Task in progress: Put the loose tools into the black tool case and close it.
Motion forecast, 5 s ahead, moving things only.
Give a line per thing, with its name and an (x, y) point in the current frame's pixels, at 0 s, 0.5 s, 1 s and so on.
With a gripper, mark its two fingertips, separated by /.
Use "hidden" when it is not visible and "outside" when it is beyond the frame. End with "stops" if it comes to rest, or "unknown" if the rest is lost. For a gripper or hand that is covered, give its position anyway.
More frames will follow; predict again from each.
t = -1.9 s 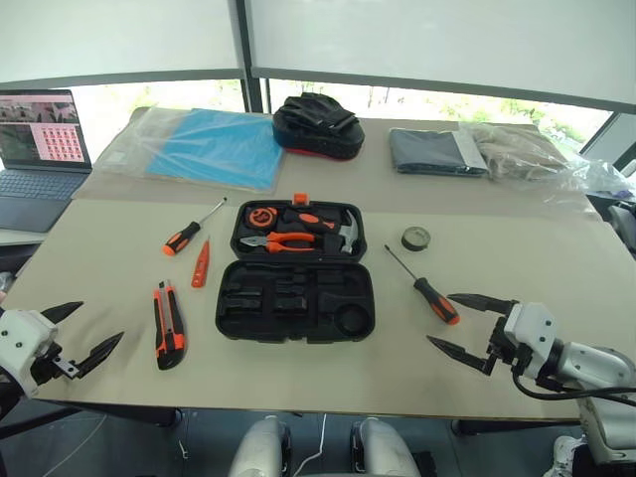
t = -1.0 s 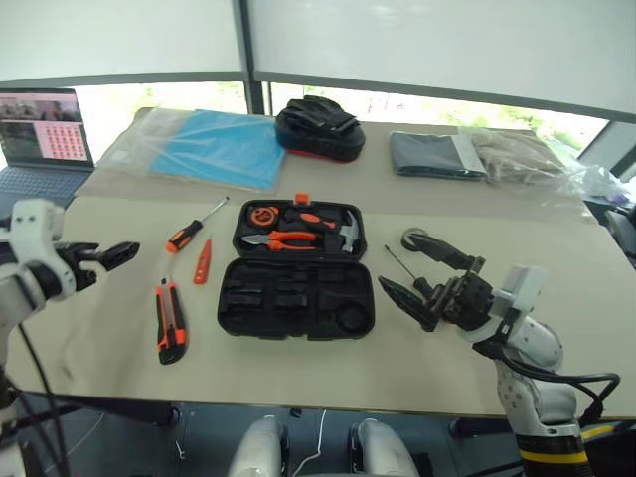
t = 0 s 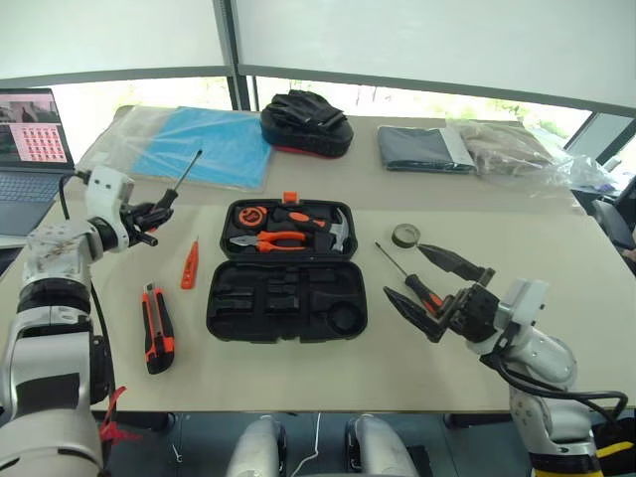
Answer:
small orange and black screwdriver: (170, 196) (272, 260) (271, 269) (284, 269) (282, 271) (284, 274) (281, 274) stops
large orange and black screwdriver: (415, 284) (416, 284) (420, 285) (422, 285) (420, 285) (420, 286) (417, 284) (416, 283) (388, 280) (326, 269) (309, 281)
left gripper: (157, 205)/(173, 212) (257, 255)/(256, 268) (262, 264)/(260, 276) (272, 258)/(273, 279) (286, 261)/(286, 270) (290, 265)/(293, 274) (243, 274)/(250, 301) (205, 281)/(214, 328) (216, 283)/(226, 331) (197, 287)/(213, 330) (188, 295)/(209, 335)
right gripper: (416, 245)/(384, 287) (427, 268)/(401, 313) (421, 264)/(393, 309) (414, 268)/(389, 313) (415, 271)/(389, 313) (420, 271)/(391, 311) (453, 278)/(419, 310) (468, 281)/(433, 306) (407, 278)/(389, 297) (348, 265)/(342, 286) (329, 271)/(327, 291)

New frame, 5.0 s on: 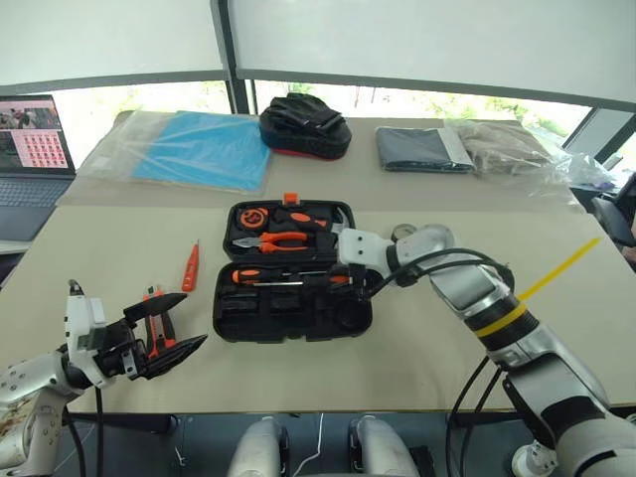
orange voltage tester pen: (191, 267) (188, 269) (185, 270) (183, 272) (182, 272) (184, 271) (184, 271) (183, 266) (223, 249) (269, 284) (265, 290)
left gripper: (188, 295)/(209, 335) (186, 294)/(207, 334) (187, 292)/(208, 333) (190, 294)/(210, 335) (169, 286)/(195, 315) (136, 274)/(170, 284) (169, 266)/(188, 267) (182, 262)/(192, 267) (217, 247)/(224, 259) (260, 278)/(261, 294) (258, 283)/(258, 299)
right gripper: (328, 271)/(327, 291) (326, 272)/(331, 302) (315, 269)/(318, 292) (301, 277)/(302, 288) (314, 270)/(310, 286) (361, 249)/(346, 284) (377, 229)/(355, 276) (373, 230)/(351, 278) (381, 245)/(362, 295) (383, 264)/(367, 314) (380, 266)/(364, 315)

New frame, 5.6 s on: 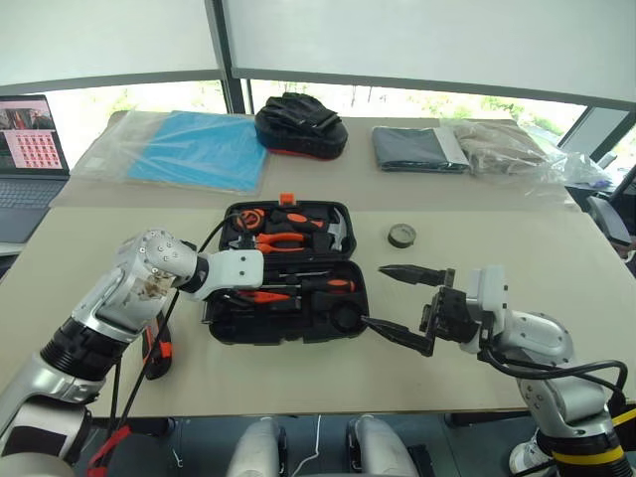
left gripper: (256, 288)/(254, 304) (266, 275)/(266, 292) (275, 276)/(274, 284) (270, 282)/(267, 289) (265, 284)/(260, 291) (266, 291)/(262, 297) (275, 295)/(270, 301) (231, 270)/(242, 287) (62, 367)/(111, 375) (104, 352)/(155, 349) (150, 341)/(187, 337)
right gripper: (378, 268)/(360, 317) (372, 270)/(355, 318) (367, 267)/(351, 315) (367, 267)/(351, 314) (368, 267)/(350, 314) (368, 269)/(351, 316) (367, 266)/(349, 312) (368, 262)/(350, 310) (366, 286)/(353, 344) (362, 293)/(354, 355) (356, 293)/(350, 357)

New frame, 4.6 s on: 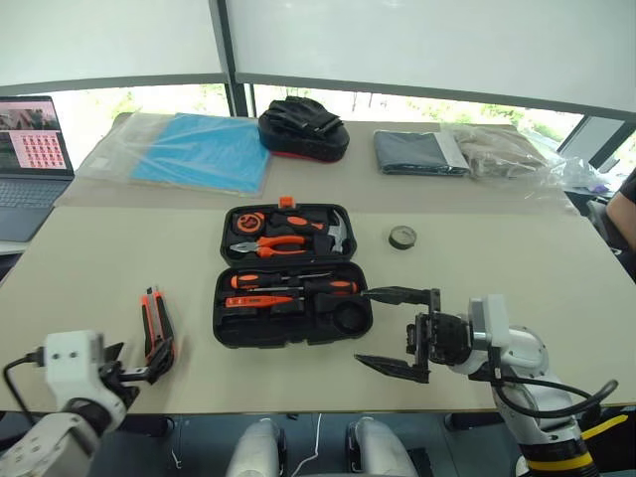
orange and black utility knife: (158, 331) (164, 327) (175, 294) (239, 294) (278, 314) (280, 324) (287, 323) (288, 326) (288, 327) (285, 327) (283, 326)
left gripper: (123, 343)/(173, 338) (152, 340)/(185, 336) (162, 305)/(187, 313) (220, 290)/(229, 314) (259, 301)/(255, 330) (262, 309)/(256, 338) (271, 304)/(266, 338) (281, 288)/(281, 333) (288, 303)/(288, 320) (287, 322)/(285, 328) (284, 324)/(281, 331)
right gripper: (361, 293)/(354, 356) (355, 293)/(349, 357) (352, 291)/(345, 353) (366, 288)/(355, 347) (376, 289)/(362, 346) (377, 292)/(361, 348) (374, 292)/(357, 347) (371, 290)/(355, 344) (370, 289)/(353, 343) (367, 289)/(350, 343) (364, 289)/(348, 343)

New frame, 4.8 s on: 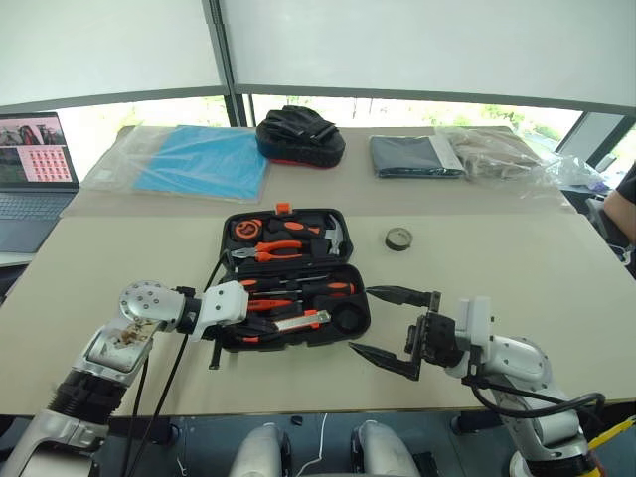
left gripper: (278, 325)/(275, 332) (293, 323)/(290, 330) (293, 319)/(289, 326) (292, 316)/(288, 322) (296, 317)/(293, 323) (297, 316)/(294, 324) (290, 320)/(288, 327) (287, 331)/(285, 337) (255, 275)/(264, 301) (233, 251)/(245, 287) (227, 248)/(240, 290)
right gripper: (365, 289)/(348, 343) (363, 289)/(348, 344) (363, 290)/(347, 344) (363, 290)/(347, 344) (362, 288)/(346, 341) (362, 290)/(344, 343) (363, 292)/(345, 345) (367, 289)/(350, 341) (429, 281)/(402, 323) (428, 251)/(403, 286) (406, 227)/(389, 255)

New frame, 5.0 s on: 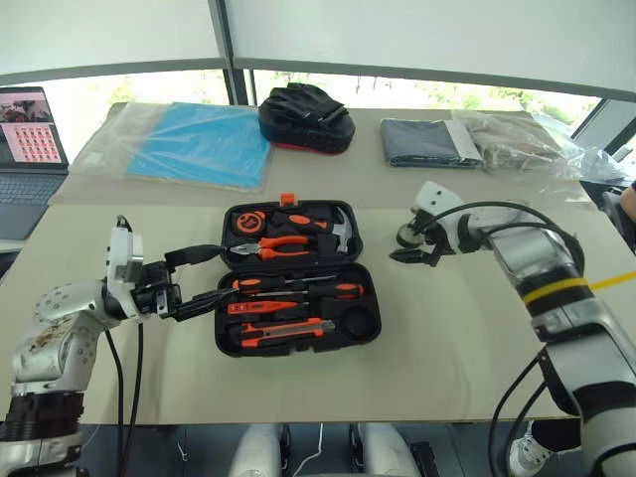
black tool case: (296, 277) (292, 277) (293, 275) (291, 275) (292, 275) (295, 275) (292, 276) (299, 287) (299, 301) stops
small orange and black screwdriver: (279, 283) (275, 282) (277, 281) (277, 280) (278, 280) (280, 280) (277, 281) (283, 291) (283, 304) (284, 305) (281, 301)
large orange and black screwdriver: (314, 292) (309, 290) (311, 289) (310, 288) (311, 288) (312, 288) (309, 288) (316, 302) (317, 319) stops
orange voltage tester pen: (263, 307) (260, 305) (263, 303) (263, 302) (263, 302) (265, 302) (261, 304) (266, 314) (263, 328) (264, 329) (262, 323)
orange and black utility knife: (283, 333) (279, 331) (281, 328) (280, 327) (281, 327) (283, 327) (280, 329) (284, 341) (279, 358) (281, 359) (277, 353)
black tape roll: (410, 236) (407, 236) (353, 307) (359, 310) (357, 311) (355, 315) (352, 316) (359, 336) (358, 357) (360, 358) (354, 353)
left gripper: (227, 248)/(240, 290) (229, 266)/(240, 311) (223, 307)/(226, 358) (227, 310)/(231, 362) (215, 299)/(226, 341) (195, 279)/(215, 304) (207, 274)/(217, 279) (229, 280)/(230, 287) (228, 289)/(230, 296) (215, 254)/(243, 263) (230, 255)/(246, 263)
right gripper: (406, 227)/(389, 255) (403, 228)/(396, 245) (353, 303)/(346, 328) (357, 306)/(350, 330) (359, 292)/(354, 312) (364, 269)/(360, 285) (354, 260)/(352, 268) (363, 275)/(362, 281) (366, 290)/(365, 297) (376, 253)/(352, 267) (370, 257)/(352, 270)

